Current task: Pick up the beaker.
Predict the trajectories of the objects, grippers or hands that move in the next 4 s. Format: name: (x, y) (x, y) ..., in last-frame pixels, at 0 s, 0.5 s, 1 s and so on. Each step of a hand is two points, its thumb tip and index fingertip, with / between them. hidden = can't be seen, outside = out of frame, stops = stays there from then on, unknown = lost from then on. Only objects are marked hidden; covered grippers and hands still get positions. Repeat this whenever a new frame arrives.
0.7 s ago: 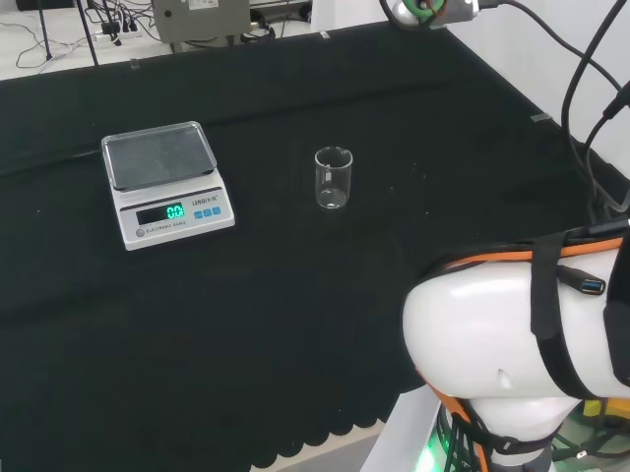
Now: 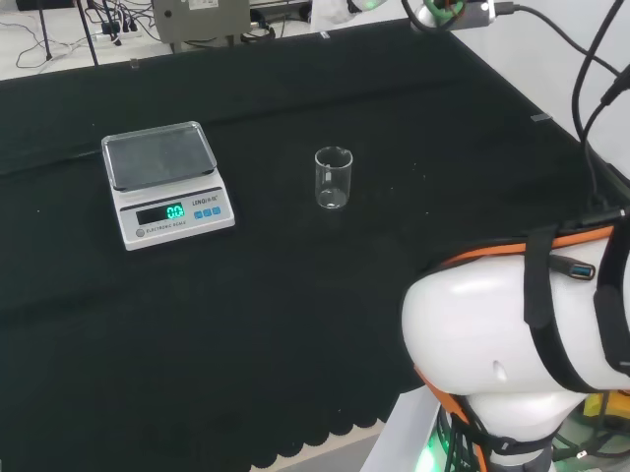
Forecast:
robot hand: outside outside outside (249, 151)/(304, 152) (264, 171)/(316, 169) (280, 190)/(327, 187) (288, 192)/(332, 188) (294, 190)/(334, 184) (303, 196)/(326, 188)

